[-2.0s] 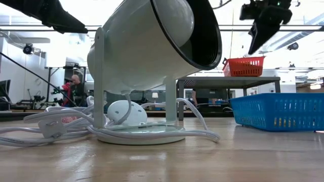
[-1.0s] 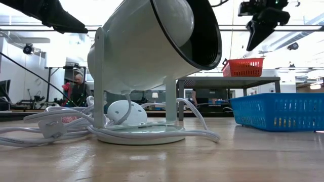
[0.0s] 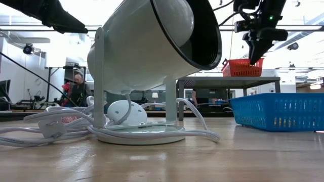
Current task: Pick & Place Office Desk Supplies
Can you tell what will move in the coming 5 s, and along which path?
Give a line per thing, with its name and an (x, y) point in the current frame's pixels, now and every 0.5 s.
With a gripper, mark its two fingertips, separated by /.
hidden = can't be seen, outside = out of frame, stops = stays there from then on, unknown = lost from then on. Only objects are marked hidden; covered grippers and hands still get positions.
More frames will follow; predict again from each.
blue plastic basket: (283, 112) (283, 112) (283, 112) (283, 112) (283, 112) (283, 112) (283, 112) (283, 112) (283, 112) (281, 98) (286, 108)
robot's right gripper: (250, 64)/(249, 64) (261, 64)/(260, 64) (265, 64)/(264, 64) (268, 59)/(267, 59) (262, 53)/(261, 53) (243, 30)/(243, 31) (253, 31)/(252, 33) (265, 50)/(259, 54) (259, 80)/(252, 82) (260, 101)/(252, 100) (253, 94)/(247, 95)

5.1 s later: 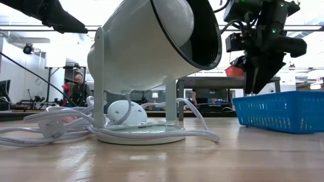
blue plastic basket: (287, 111) (287, 111) (289, 111) (287, 103) (285, 64) (262, 30) (245, 42) (216, 56) (207, 65) stops
robot's right gripper: (253, 92)/(247, 93) (259, 103)/(251, 103) (257, 104)/(254, 104) (255, 101)/(254, 101) (255, 64)/(255, 65) (236, 30)/(236, 30) (227, 42)/(226, 42) (205, 51)/(205, 51) (202, 60)/(202, 60) (204, 63)/(204, 63) (203, 63)/(203, 64)

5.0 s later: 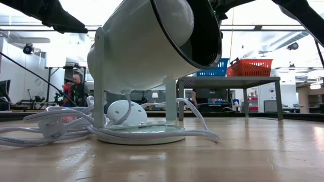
blue plastic basket: (208, 67) (208, 67) (208, 67) (208, 67) (208, 67) (208, 67) (211, 68) (213, 68) (215, 68) (217, 68) (218, 68)
robot's right gripper: (203, 63)/(203, 64) (202, 54)/(201, 57) (206, 45)/(205, 48) (214, 45)/(212, 48) (212, 52)/(210, 55) (212, 61)/(210, 62) (218, 64)/(218, 64) (224, 65)/(224, 65) (230, 64)/(230, 64) (228, 63)/(228, 63) (227, 62)/(225, 62)

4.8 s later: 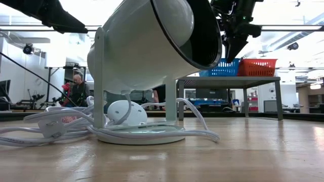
robot's right gripper: (228, 62)/(226, 62) (223, 59)/(221, 59) (221, 48)/(219, 49) (233, 23)/(228, 28) (269, 7)/(269, 18) outside outside outside outside stops

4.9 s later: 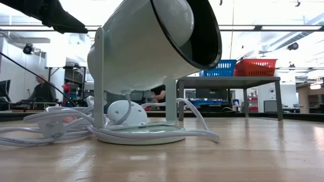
green plastic basket: hidden hidden hidden hidden hidden (318, 74) (302, 46) (273, 30) (234, 37) (215, 36) hidden
robot's right gripper: outside outside outside outside outside outside outside (294, 7)/(294, 7) (249, 25)/(249, 25) (211, 25)/(211, 25) (190, 43)/(190, 43)

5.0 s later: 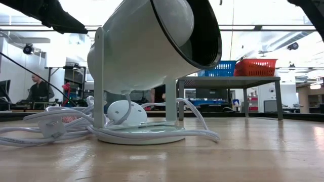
blue plastic basket: (217, 69) (217, 69) (217, 69) (217, 69) (221, 69) stops
green plastic basket: hidden hidden hidden (183, 66) (188, 67) (192, 68) stops
robot's right gripper: (189, 44)/(189, 44) (187, 51)/(187, 51) (191, 54)/(191, 54) (191, 59)/(191, 59) (195, 62)/(195, 62) (201, 61)/(201, 61) (196, 62)/(196, 62) (192, 41)/(192, 44) outside outside outside

